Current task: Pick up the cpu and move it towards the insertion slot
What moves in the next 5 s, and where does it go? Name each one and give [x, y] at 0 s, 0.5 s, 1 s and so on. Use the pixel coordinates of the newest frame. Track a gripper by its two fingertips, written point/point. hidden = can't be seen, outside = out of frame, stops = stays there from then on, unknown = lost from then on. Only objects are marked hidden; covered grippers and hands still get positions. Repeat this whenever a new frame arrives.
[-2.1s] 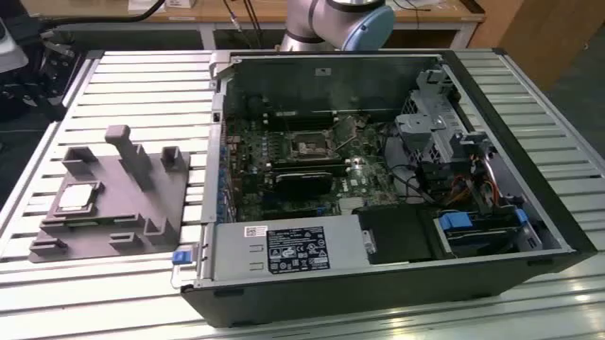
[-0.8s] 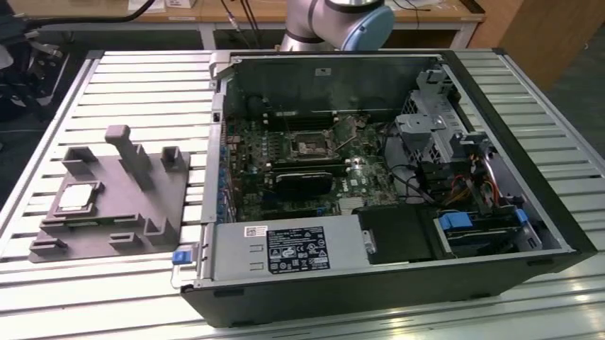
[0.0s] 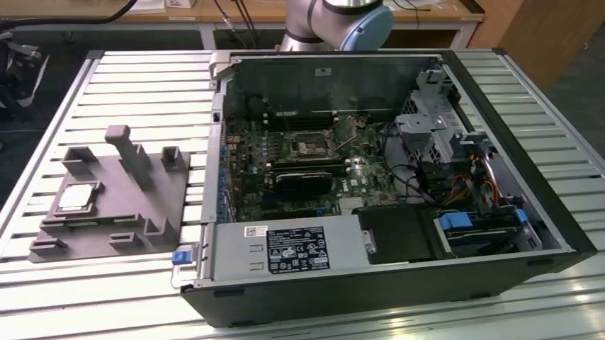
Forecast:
gripper: [32, 118]/[31, 118] [38, 119]/[21, 120] [46, 123]/[13, 124] [53, 127]/[8, 129] [56, 132]/[7, 134] [58, 137]/[9, 139] [60, 141]/[12, 144] [62, 146]/[15, 149] [64, 151]/[17, 153] [65, 155]/[20, 158] [68, 159]/[23, 162]

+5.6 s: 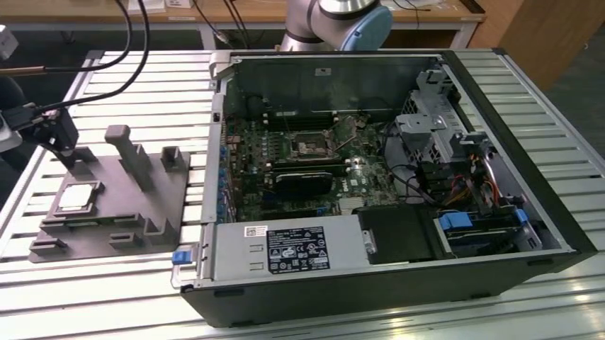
gripper: [71, 164]/[27, 167] [74, 168]/[30, 171] [78, 172]/[31, 175] [81, 176]/[34, 179] [83, 180]/[37, 183] [86, 183]/[40, 186] [89, 186]/[44, 190] [92, 189]/[47, 193] [94, 191]/[50, 196] [96, 193]/[53, 197] [98, 194]/[55, 198]

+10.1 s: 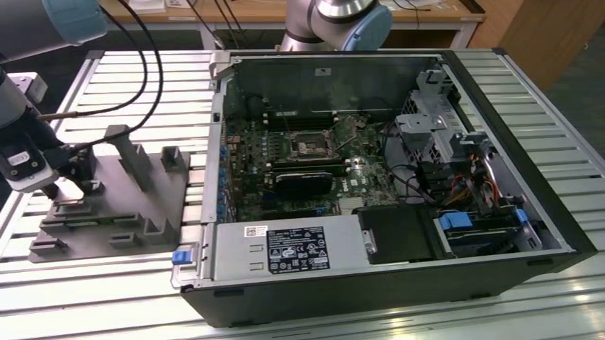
silver square CPU: [69, 190] [66, 187] [62, 183] [58, 179] [54, 175] [50, 171] [45, 166] [41, 162] [37, 158] [32, 154] [27, 149]
gripper: [88, 191]/[59, 194] [85, 188]/[56, 191] [82, 184]/[52, 187] [79, 180]/[48, 183] [75, 177]/[44, 179] [72, 173]/[40, 175] [68, 168]/[36, 171] [64, 164]/[31, 167] [60, 159]/[26, 162] [55, 154]/[21, 157] [51, 149]/[16, 152]

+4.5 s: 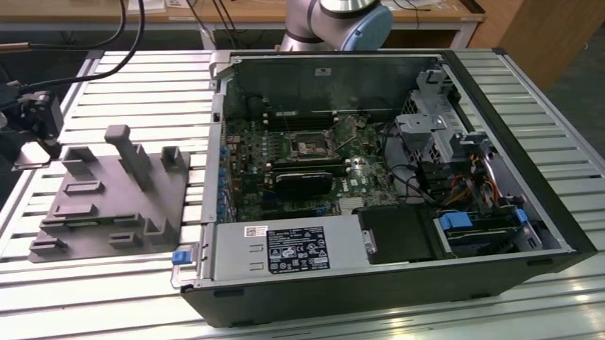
silver square CPU: [32, 154] [27, 149] [23, 144] [18, 140] [12, 134] [7, 128] [3, 122] [1, 117] [1, 111] hidden hidden
gripper: [55, 154]/[21, 157] [51, 149]/[16, 152] [47, 144]/[11, 147] [43, 140]/[6, 143] [39, 135]/[2, 138] [34, 129]/outside [28, 122]/outside [21, 116]/outside [15, 108]/outside [8, 100]/outside [1, 92]/outside

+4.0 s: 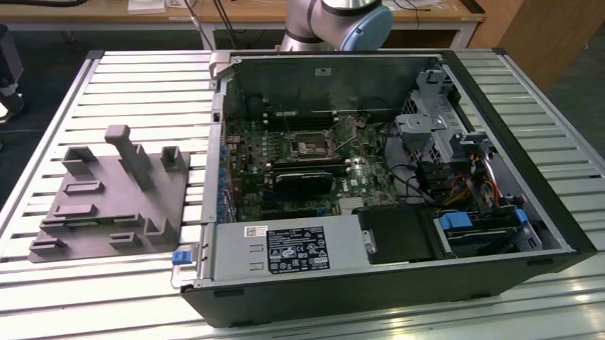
silver square CPU: [1, 111] hidden hidden hidden hidden hidden [2, 90] [4, 90] [5, 89] [7, 88] [17, 88]
gripper: [15, 108]/outside [8, 100]/outside [1, 92]/outside [1, 91]/outside [8, 91]/outside [14, 90]/outside [21, 90]/outside [27, 90]/outside [33, 90]/outside [34, 90]/outside [40, 90]/outside

